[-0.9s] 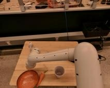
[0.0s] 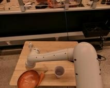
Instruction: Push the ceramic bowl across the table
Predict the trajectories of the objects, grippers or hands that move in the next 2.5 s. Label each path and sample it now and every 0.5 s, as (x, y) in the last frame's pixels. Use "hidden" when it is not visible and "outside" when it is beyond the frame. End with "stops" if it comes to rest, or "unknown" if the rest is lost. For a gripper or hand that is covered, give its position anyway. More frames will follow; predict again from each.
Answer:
toy carrot: (41, 78) (41, 78) (42, 78) (40, 79) (38, 80) (36, 81)

